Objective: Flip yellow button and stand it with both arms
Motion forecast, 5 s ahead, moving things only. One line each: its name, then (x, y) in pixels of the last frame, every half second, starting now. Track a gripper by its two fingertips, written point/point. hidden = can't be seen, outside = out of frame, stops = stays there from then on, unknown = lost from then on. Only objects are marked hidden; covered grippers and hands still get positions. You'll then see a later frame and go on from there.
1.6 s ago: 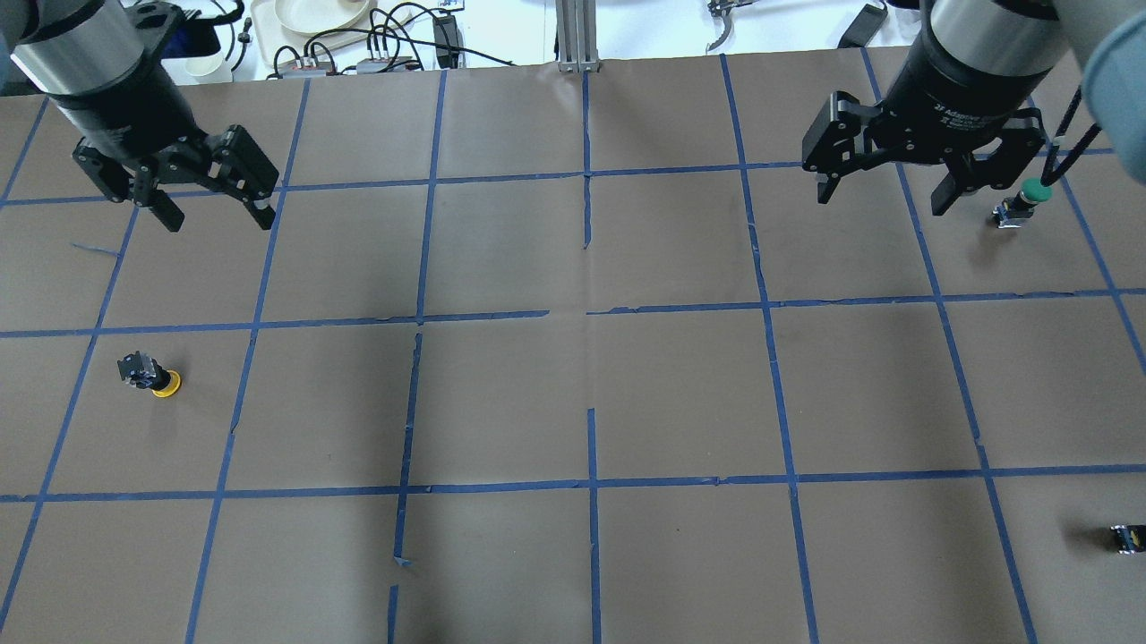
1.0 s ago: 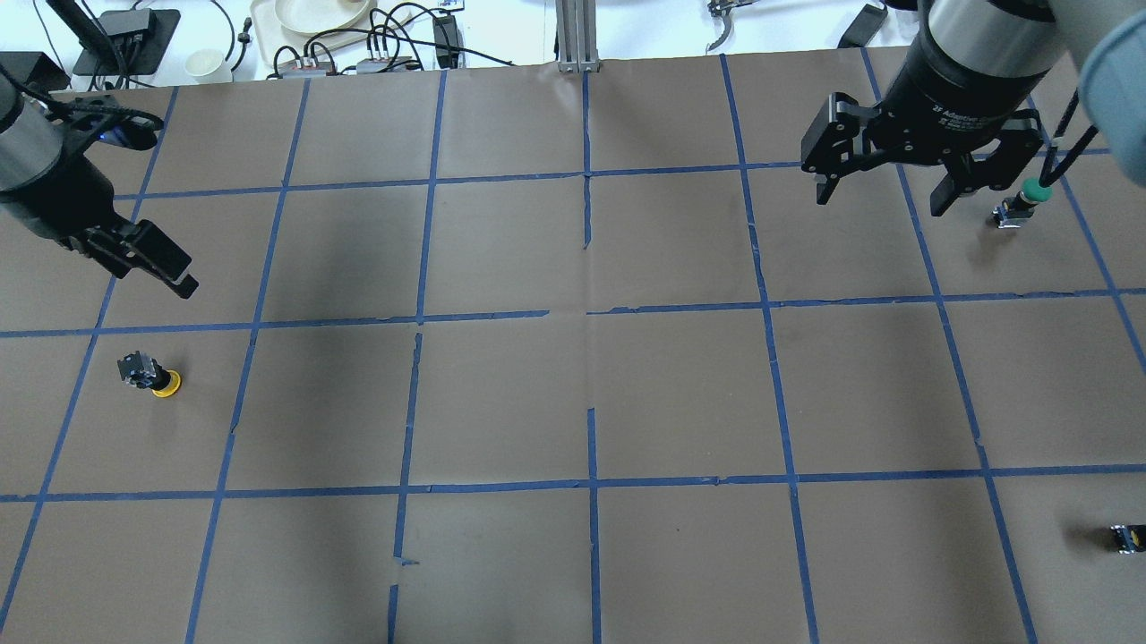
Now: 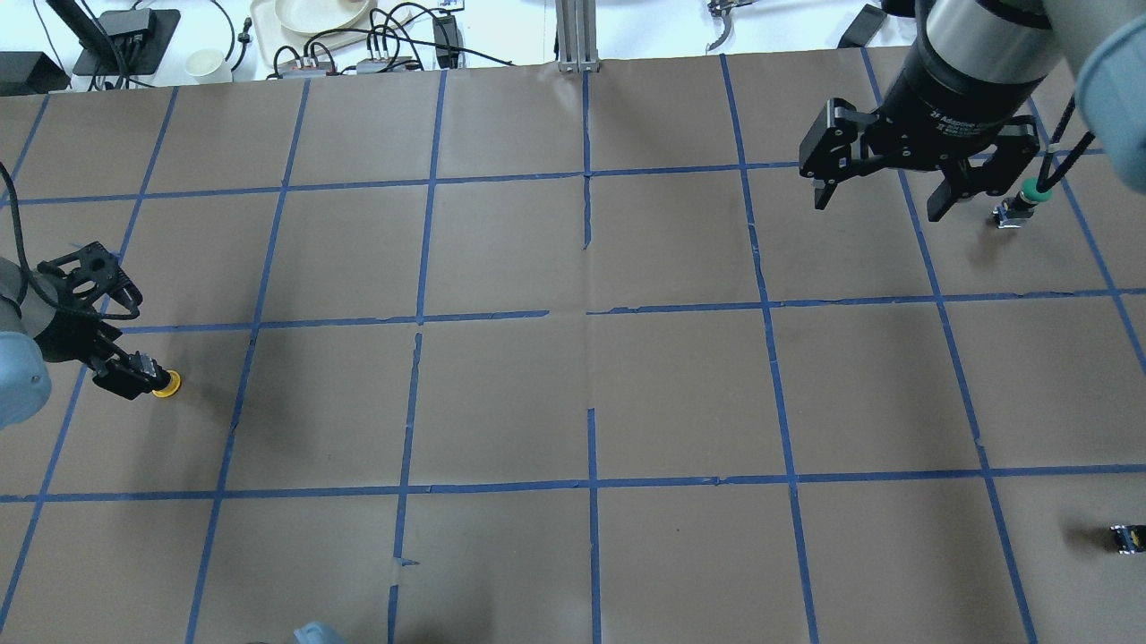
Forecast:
yellow push button: (150, 376) (150, 376) (149, 373) (184, 358) (282, 334) (381, 311) (458, 279) (512, 240) (567, 201) (588, 184) (587, 184)
robot's left gripper: (115, 338)/(152, 383) (118, 348)/(149, 389) (133, 350)/(152, 377) (142, 336)/(157, 358) (220, 329)/(235, 345) (342, 308)/(354, 308) (462, 274)/(471, 263) (541, 229)/(543, 210) (566, 198)/(560, 173) stops
robot's right gripper: (823, 202)/(926, 213) (824, 201)/(928, 214) (826, 202)/(930, 215) (825, 204)/(929, 217) (826, 202)/(930, 216) (808, 180)/(904, 222) (769, 125)/(832, 207) (736, 96)/(779, 192) (680, 81)/(716, 188) (629, 121)/(666, 226) (614, 116)/(647, 225)

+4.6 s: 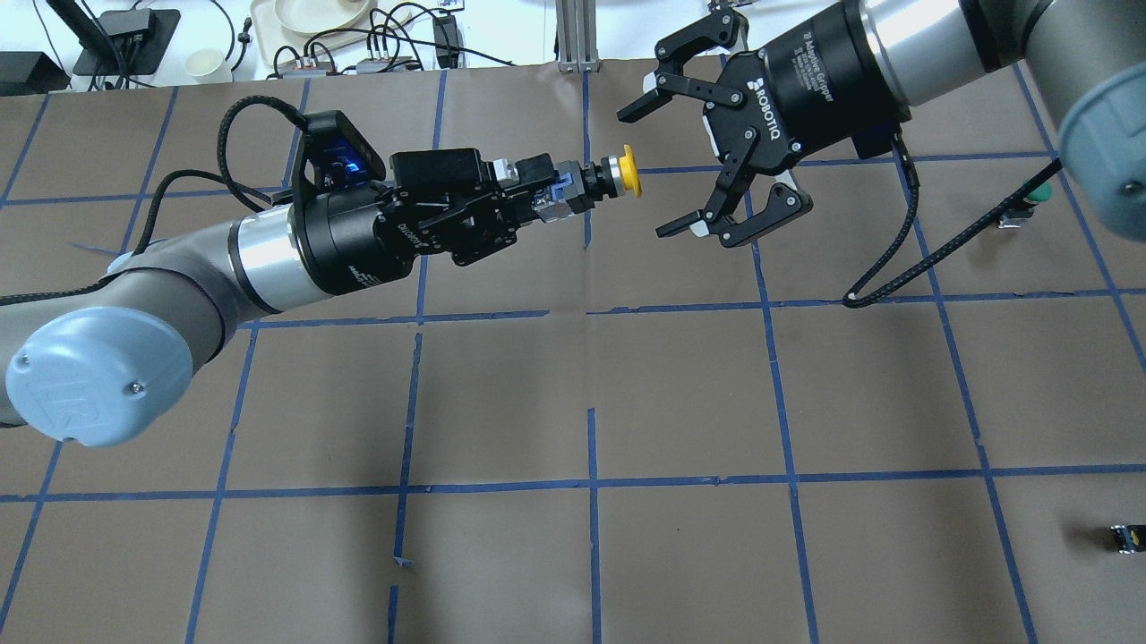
yellow push button: (587, 184) (587, 184) (587, 184) (587, 184) (589, 183) (600, 181) (713, 186) (849, 284) (957, 326) (1021, 341) (1077, 359)
robot's left gripper: (566, 194)/(558, 168) (566, 194)/(558, 169) (566, 194)/(558, 169) (566, 195)/(558, 169) (566, 198)/(558, 170) (557, 222)/(541, 168) (529, 270)/(535, 223) (446, 323)/(482, 303) (370, 313)/(429, 293) (271, 281)/(353, 275) (255, 233)/(346, 240)
robot's right gripper: (623, 122)/(659, 228) (613, 117)/(646, 225) (609, 149)/(629, 216) (609, 163)/(623, 209) (609, 162)/(623, 208) (621, 156)/(634, 202) (732, 156)/(747, 197) (854, 256)/(885, 282) (951, 299)/(989, 309) (1015, 311)/(1051, 310) (1064, 338)/(1093, 327)

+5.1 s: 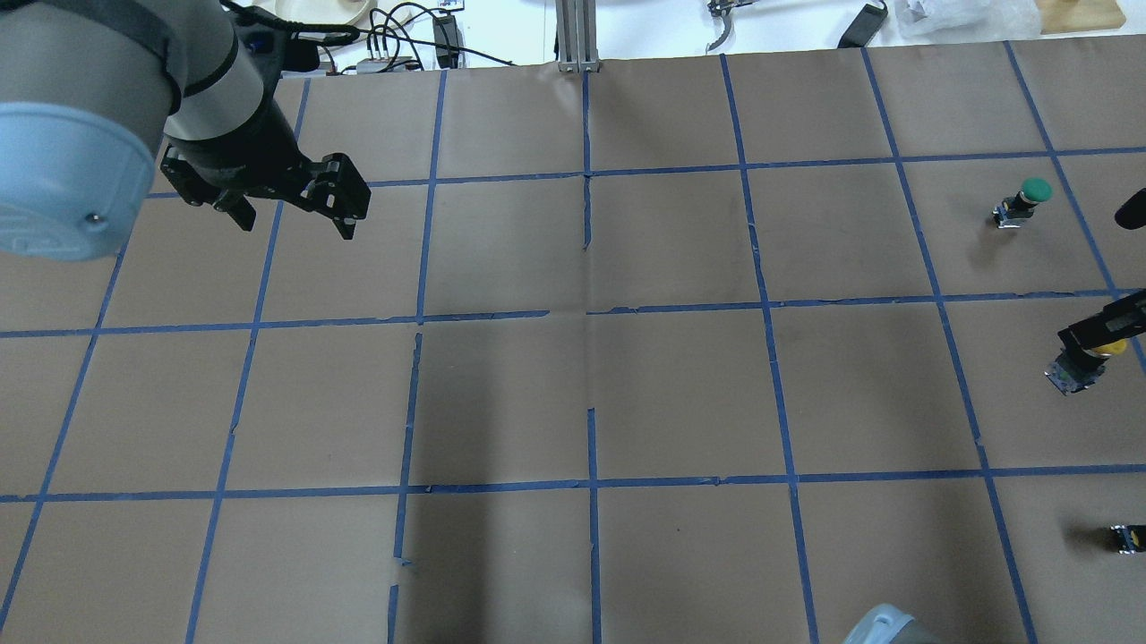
robot's left gripper: (256, 222)/(347, 230) (260, 190)/(352, 197) (284, 196)/(374, 194) (286, 198)/(376, 196) (287, 199)/(376, 197) (287, 198)/(377, 196) (286, 195)/(376, 192) (285, 192)/(375, 190) (286, 190)/(376, 186) (246, 208)/(337, 197) (224, 200)/(322, 181)
robot's right gripper: (1064, 339)/(1092, 327) (1055, 333)/(1074, 313) (1072, 343)/(1085, 319) (1072, 355)/(1081, 330) (1061, 361)/(1069, 336) (1058, 365)/(1068, 335) (1087, 362)/(1112, 307) (1110, 351)/(1142, 300) (1125, 341)/outside (1144, 319)/outside (1144, 318)/outside

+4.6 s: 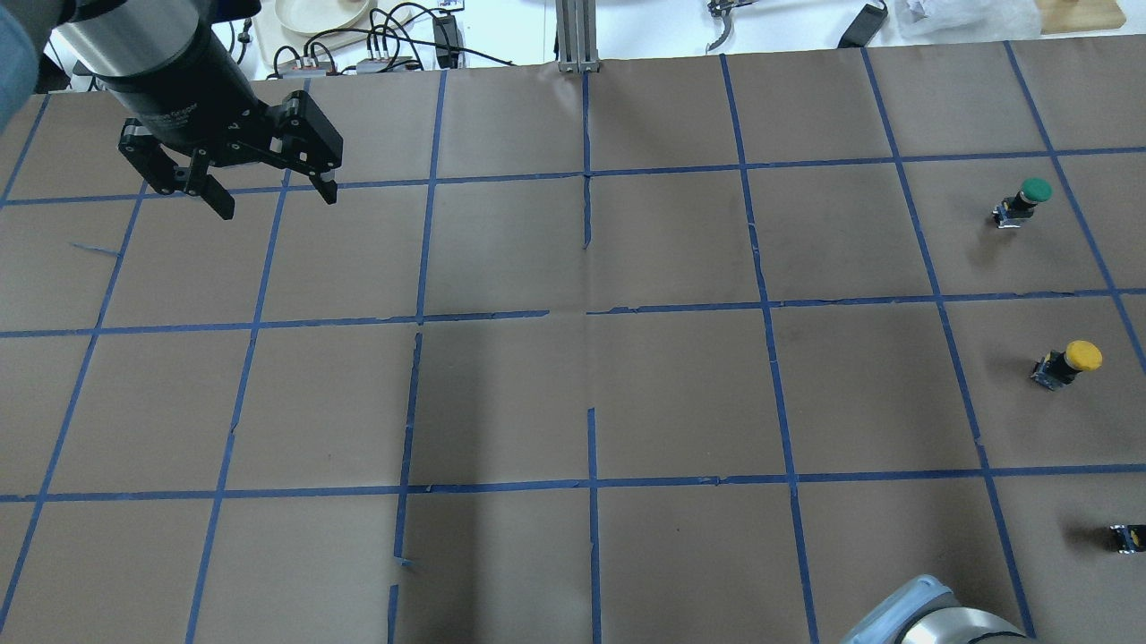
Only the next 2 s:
robot's left gripper: (237, 211)/(331, 196) (222, 195)/(319, 177) (218, 187)/(315, 174) (208, 185)/(306, 177) (210, 188)/(306, 182)
robot's right gripper: outside (1131, 313)/outside (1036, 288)/(1144, 303) (935, 282)/(1044, 297) (813, 223)/(914, 225)

